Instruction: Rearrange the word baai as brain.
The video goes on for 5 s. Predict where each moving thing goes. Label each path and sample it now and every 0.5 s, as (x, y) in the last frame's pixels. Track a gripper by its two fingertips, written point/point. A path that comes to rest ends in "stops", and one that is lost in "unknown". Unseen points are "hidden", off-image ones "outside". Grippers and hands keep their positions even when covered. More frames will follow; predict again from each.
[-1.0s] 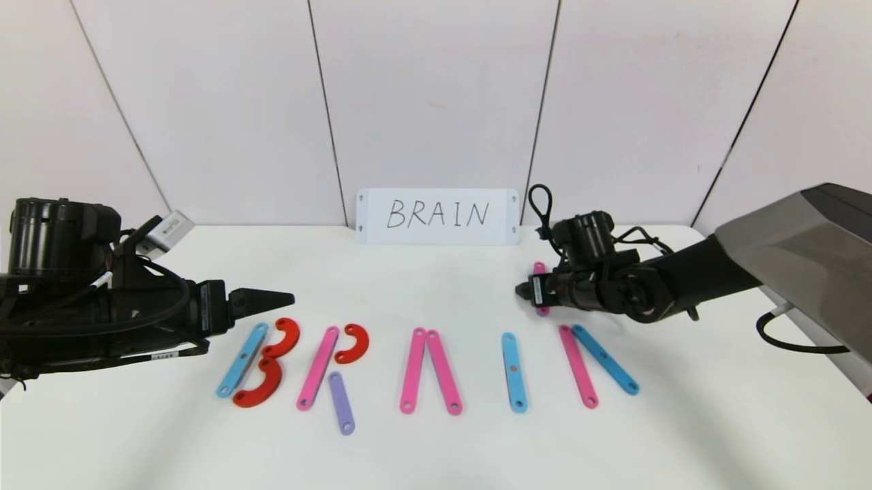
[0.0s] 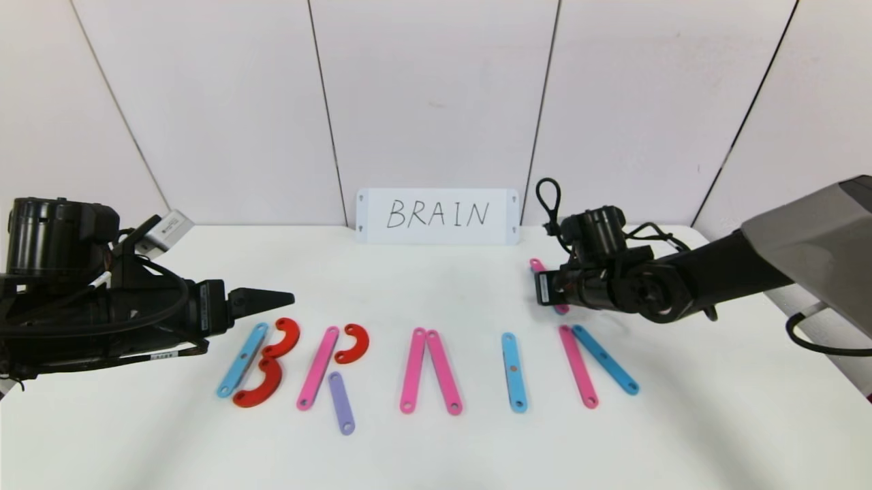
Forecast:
pink plastic strip: (549, 286) (594, 311) (634, 333) (636, 343) (634, 353) stops
robot's left gripper: (239, 315)/(286, 300) (240, 315)/(286, 301) (240, 316)/(287, 302) (241, 317)/(287, 302) (241, 317)/(287, 302) (241, 316)/(287, 302) (240, 316)/(287, 302) (220, 307)/(267, 296) (162, 310)/(211, 313) (13, 401)/(75, 460) outside
robot's right gripper: (548, 284)/(556, 283) (592, 301)/(600, 300) (631, 330)/(640, 330) (633, 339)/(642, 340) (630, 348)/(639, 349) (623, 348)/(651, 350) (608, 336)/(670, 343) (628, 318)/(695, 321) (711, 319)/(790, 320) outside outside

